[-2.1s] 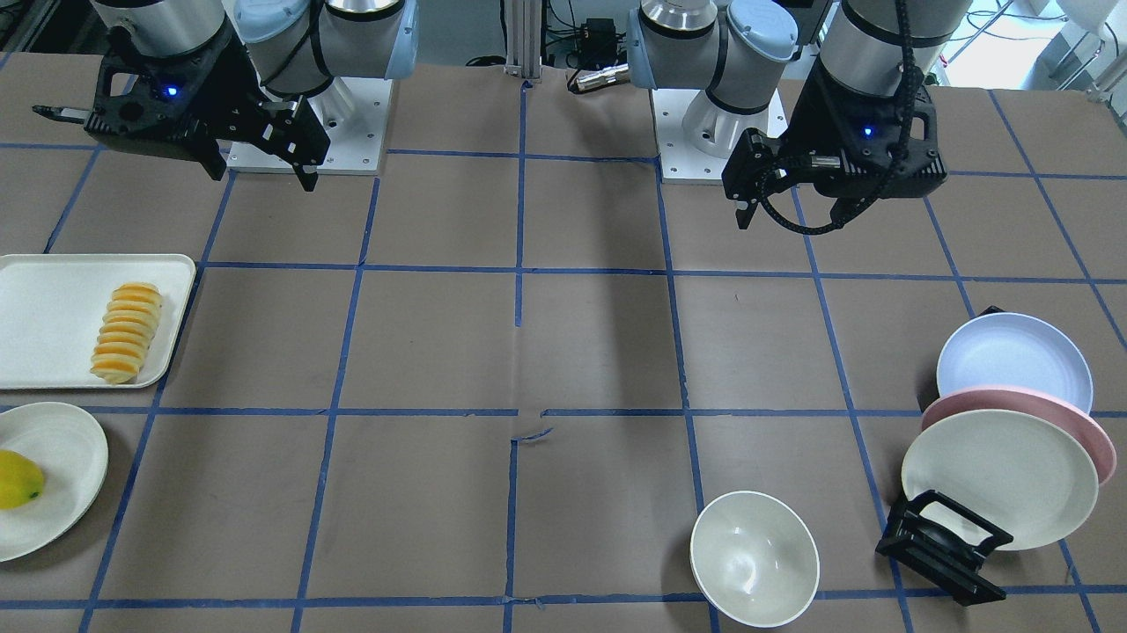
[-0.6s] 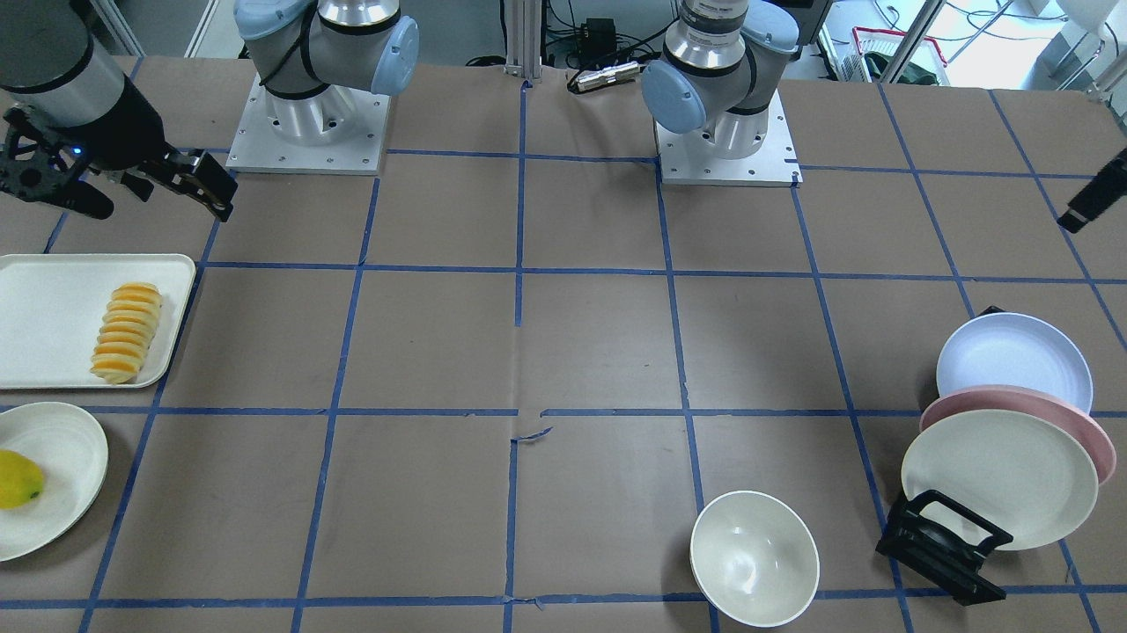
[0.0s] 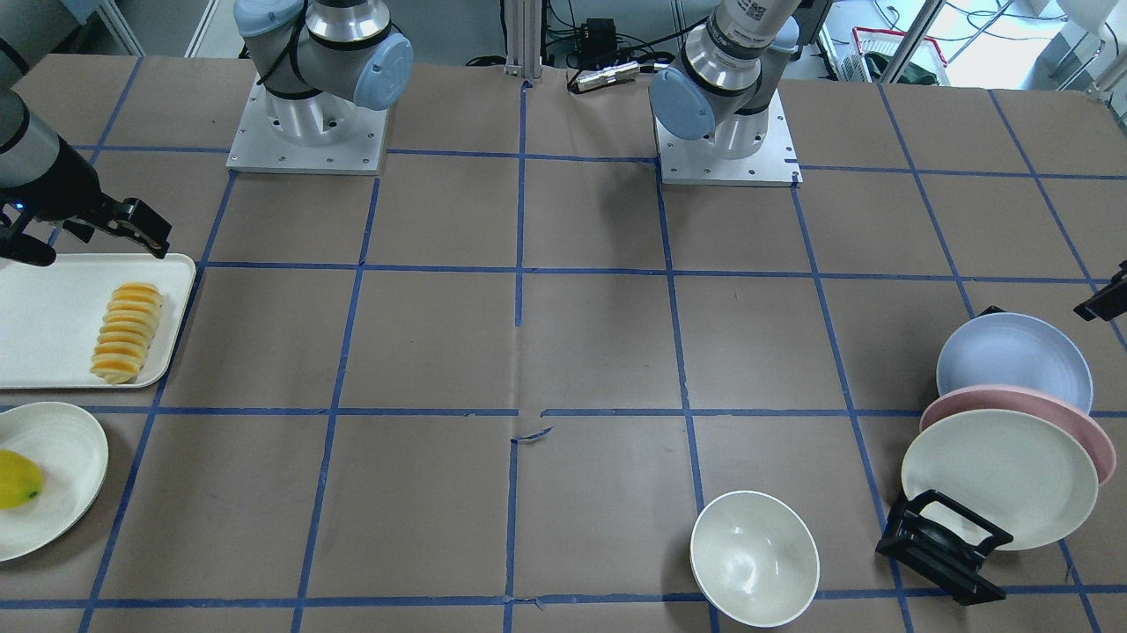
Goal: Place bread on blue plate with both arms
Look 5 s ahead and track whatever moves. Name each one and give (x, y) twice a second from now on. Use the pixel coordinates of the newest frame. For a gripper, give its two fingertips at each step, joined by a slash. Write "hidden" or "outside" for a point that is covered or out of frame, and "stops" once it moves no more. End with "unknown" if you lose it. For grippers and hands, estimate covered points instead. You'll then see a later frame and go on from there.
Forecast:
sliced yellow bread loaf: (127, 332) (127, 332) (127, 332) (127, 332) (120, 326) (114, 311) (145, 295) (177, 279) (222, 269) (270, 269) (291, 272)
blue plate: (1014, 368) (1014, 368) (1014, 368) (1013, 369) (1011, 372) (1013, 364) (1016, 324) (1020, 284) (946, 269) (781, 299) (607, 359)
robot's left gripper: (1124, 271)/(1083, 312) (1095, 310)/(1055, 349) (1080, 326)/(1045, 362) (1064, 334)/(1046, 353) (1053, 346)/(1048, 351) (1060, 345)/(1060, 345) (1072, 318)/(1072, 318) (1101, 249)/(1101, 249) (1034, 210)/(1034, 210) (834, 272)/(834, 272) (677, 346)/(677, 346)
robot's right gripper: (163, 252)/(93, 237) (137, 285)/(73, 272) (142, 310)/(81, 297) (156, 319)/(102, 308) (150, 317)/(121, 311) (106, 290)/(97, 288) (83, 262)/(73, 261) (161, 250)/(153, 248) (245, 245)/(236, 243) (298, 241)/(289, 239) (310, 244)/(301, 242)

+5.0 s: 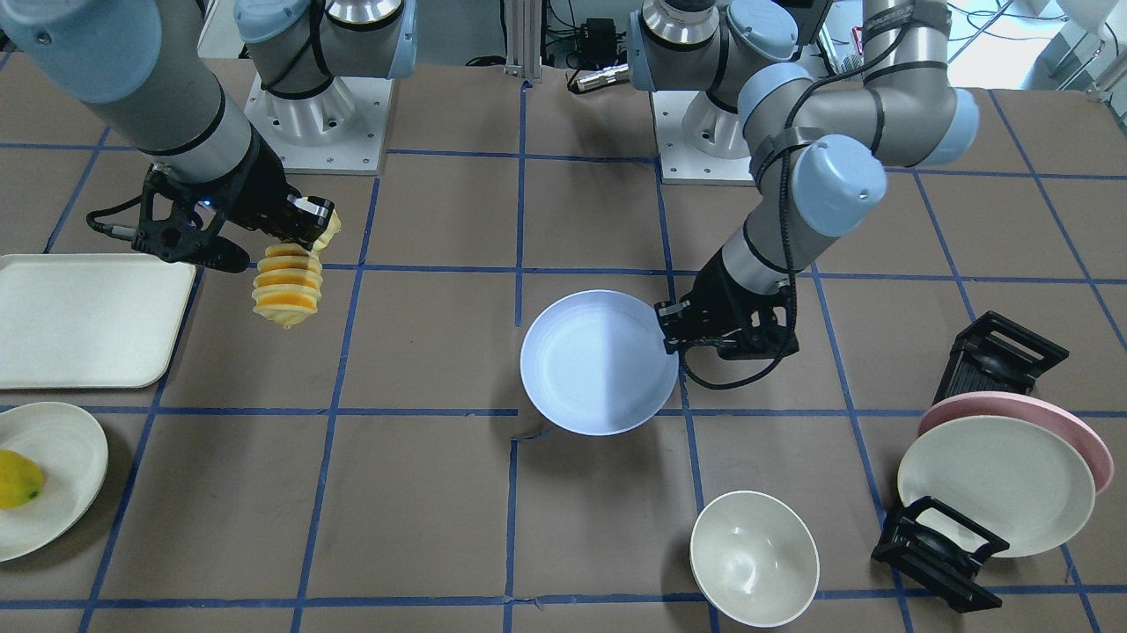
sliced yellow bread loaf: (292, 273) (294, 294) (343, 319) (425, 347) (500, 373) (523, 373) (522, 369) stops
blue plate: (599, 362) (548, 361) (528, 363) stops
robot's left gripper: (672, 347)/(672, 347) (600, 348)/(600, 348) (598, 356)/(592, 357) (675, 356)/(616, 359) (804, 298)/(726, 292) (804, 255)/(718, 244) (826, 230)/(740, 221) (830, 217)/(747, 211) (826, 217)/(744, 213) (833, 226)/(748, 223) (829, 233)/(743, 230)
robot's right gripper: (310, 245)/(301, 243) (311, 259)/(303, 257) (329, 302)/(321, 300) (429, 329)/(421, 328) (501, 341)/(493, 340) (525, 349)/(518, 349) (529, 349)/(520, 348) (550, 342)/(498, 340) (530, 329)/(465, 327) (409, 298)/(334, 296) (326, 226)/(245, 218)

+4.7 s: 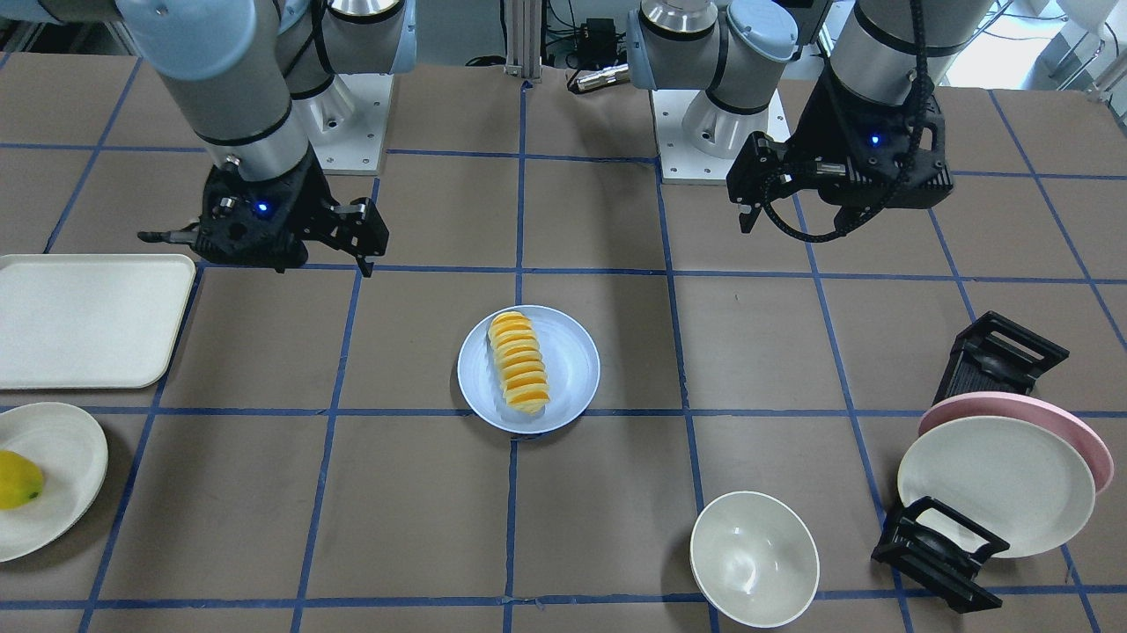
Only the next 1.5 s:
robot's right gripper: (367, 269)/(289, 265) (309, 206)/(226, 195) (308, 193)/(225, 181) (308, 193)/(226, 181)

